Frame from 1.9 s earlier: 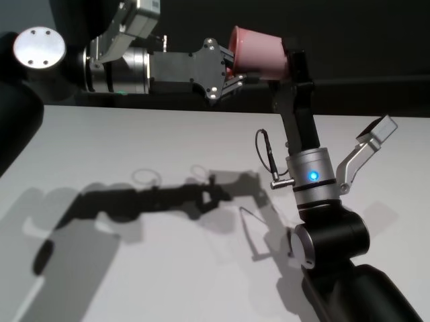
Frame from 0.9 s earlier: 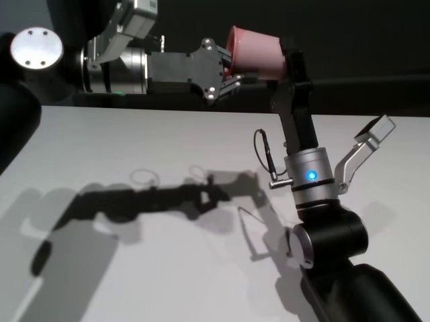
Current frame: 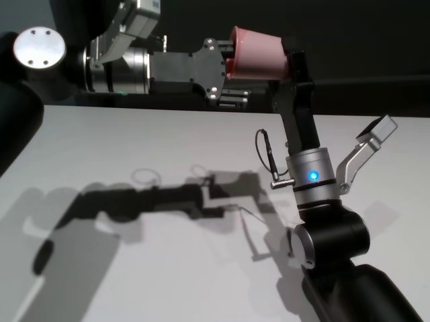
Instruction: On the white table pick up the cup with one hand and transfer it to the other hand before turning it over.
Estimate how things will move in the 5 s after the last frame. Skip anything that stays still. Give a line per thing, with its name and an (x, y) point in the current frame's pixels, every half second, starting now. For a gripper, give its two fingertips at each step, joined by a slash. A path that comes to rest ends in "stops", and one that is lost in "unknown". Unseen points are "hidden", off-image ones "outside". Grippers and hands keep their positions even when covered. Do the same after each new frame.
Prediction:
robot's left gripper: (264, 50)/(267, 85) (259, 43)/(264, 91) (240, 44)/(245, 92) (203, 45)/(214, 90) (162, 47)/(184, 84) (127, 67)/(157, 95) (106, 95)/(139, 117) (98, 114)/(132, 134) (95, 122)/(129, 140) stops

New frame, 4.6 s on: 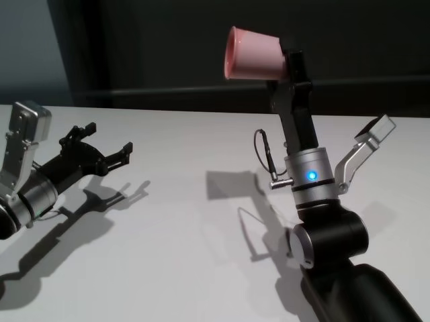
pink cup: (256, 55) (251, 60) (246, 65) (225, 80) (214, 101) (222, 120) (233, 145) (236, 170) (232, 174) (227, 178) (226, 181)
robot's right gripper: (281, 36)/(267, 55) (278, 36)/(268, 55) (260, 40)/(261, 57) (226, 55)/(241, 68) (207, 79)/(232, 82) (211, 100)/(238, 98) (220, 126)/(247, 123) (218, 151)/(244, 146) (212, 159)/(237, 153) (210, 161)/(236, 155) (209, 162)/(238, 155)

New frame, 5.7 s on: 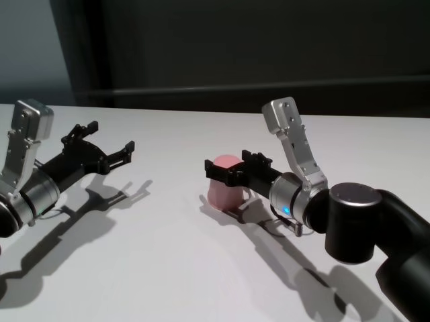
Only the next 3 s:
robot's right gripper: (206, 162)/(241, 153) (212, 148)/(248, 140) (235, 130)/(272, 123) (261, 136)/(298, 131) (272, 149)/(308, 145) (272, 152)/(308, 149) (272, 152)/(307, 148)

